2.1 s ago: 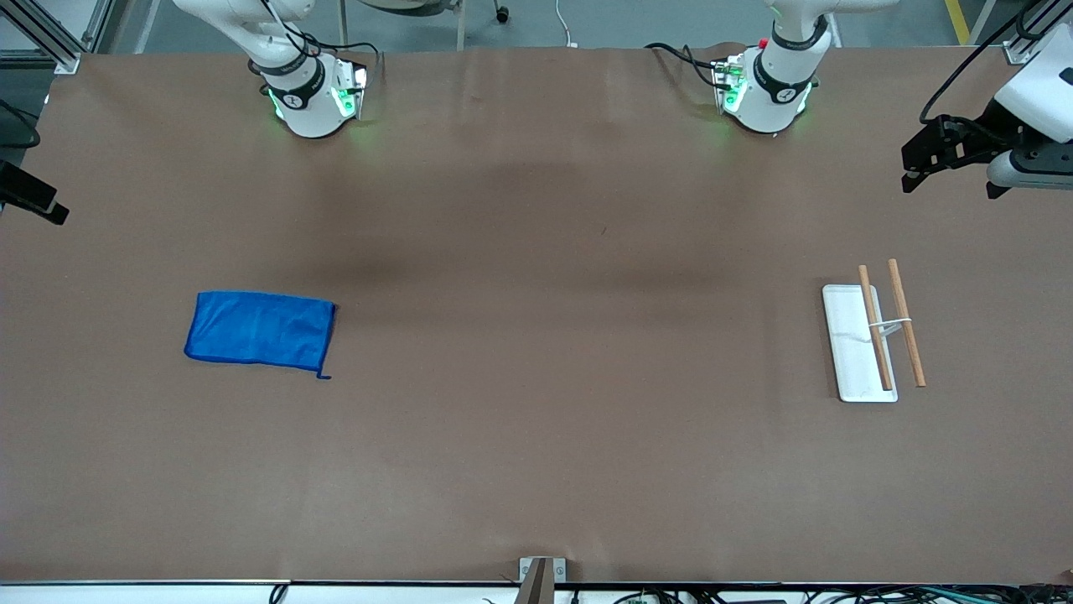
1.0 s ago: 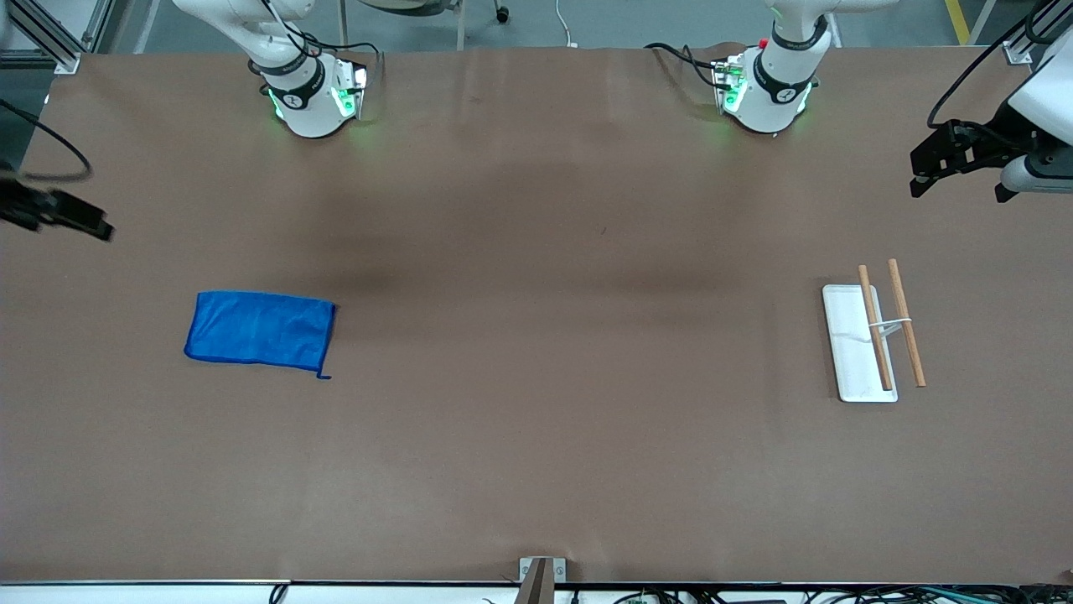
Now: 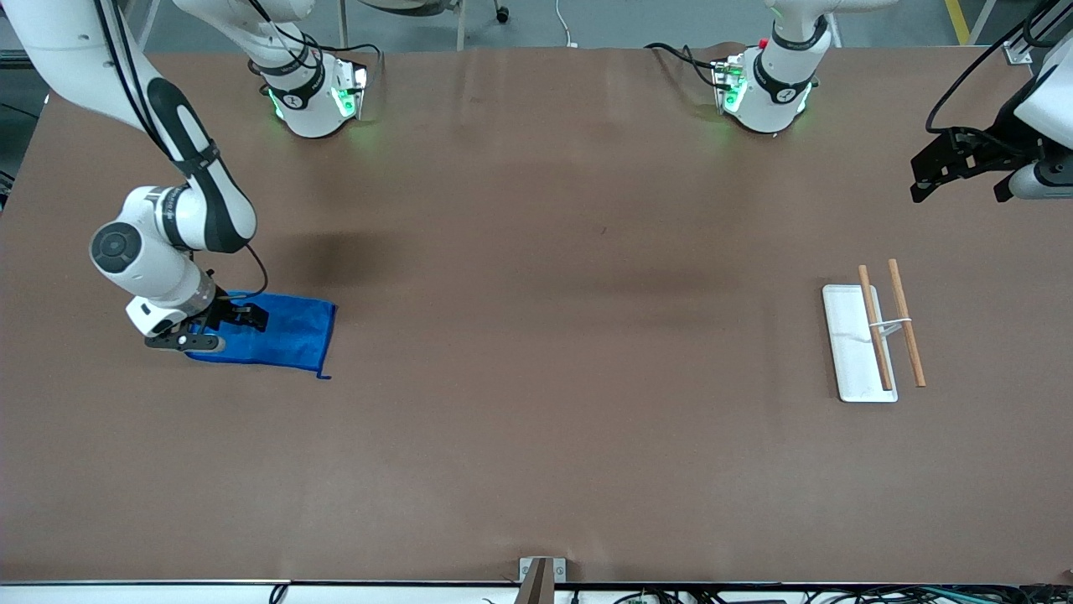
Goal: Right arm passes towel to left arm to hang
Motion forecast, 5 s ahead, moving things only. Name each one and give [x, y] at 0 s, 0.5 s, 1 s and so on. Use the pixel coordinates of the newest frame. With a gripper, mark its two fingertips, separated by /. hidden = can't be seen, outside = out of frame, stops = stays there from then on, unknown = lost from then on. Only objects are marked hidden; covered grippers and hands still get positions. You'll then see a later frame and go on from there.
blue towel: [260, 329] [260, 329] [260, 329] [262, 328] [293, 324] [350, 319] [407, 313] [510, 280] [571, 240] [592, 224] [600, 230]
robot's left gripper: [916, 197]/[993, 196] [915, 199]/[991, 199] [917, 199]/[993, 199] [916, 200]/[992, 200] [908, 199]/[983, 200] [830, 191]/[892, 215] [716, 236]/[743, 272] [668, 252]/[671, 284] [642, 263]/[630, 285] [625, 255]/[606, 268] [625, 247]/[608, 256]
robot's right gripper: [216, 325]/[258, 327] [220, 322]/[259, 323] [225, 321]/[260, 322] [243, 321]/[249, 321] [239, 315]/[242, 315] [262, 308]/[265, 308] [390, 303]/[392, 302] [506, 266]/[509, 265] [564, 223]/[566, 223] [589, 202]/[591, 202] [600, 216]/[601, 215]

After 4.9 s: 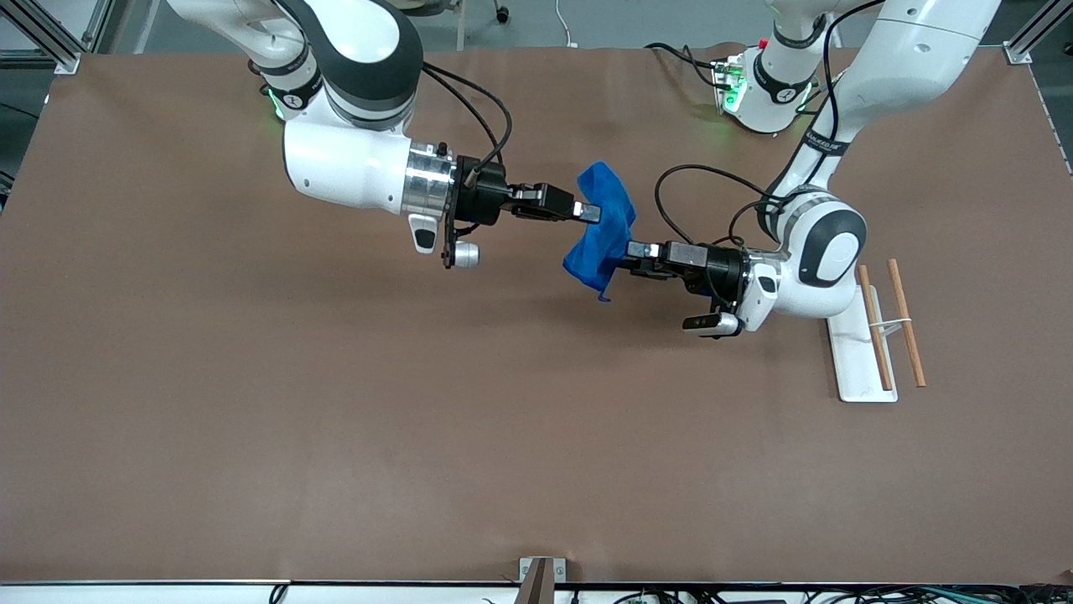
blue towel: [600, 230] [599, 231] [605, 235] [670, 268] [738, 304] [819, 331] [899, 348] [907, 346] [891, 346] [878, 346] [878, 346]
robot's left gripper: [626, 248]/[609, 257] [615, 250]/[609, 253] [618, 257]/[617, 257] [675, 292]/[675, 292] [783, 321]/[783, 321] [889, 324]/[890, 324] [973, 337]/[973, 337] [1001, 336]/[1002, 336] [985, 350]/[1021, 351] [963, 312]/[1026, 310] [957, 255]/[1031, 257]
robot's right gripper: [599, 215]/[601, 214] [601, 216]/[602, 216] [601, 216]/[603, 216] [578, 237]/[588, 235] [467, 301]/[498, 296] [330, 337]/[371, 335] [175, 308]/[228, 313] [88, 232]/[148, 241] outside/[55, 191] outside/[49, 204] outside/[48, 201]

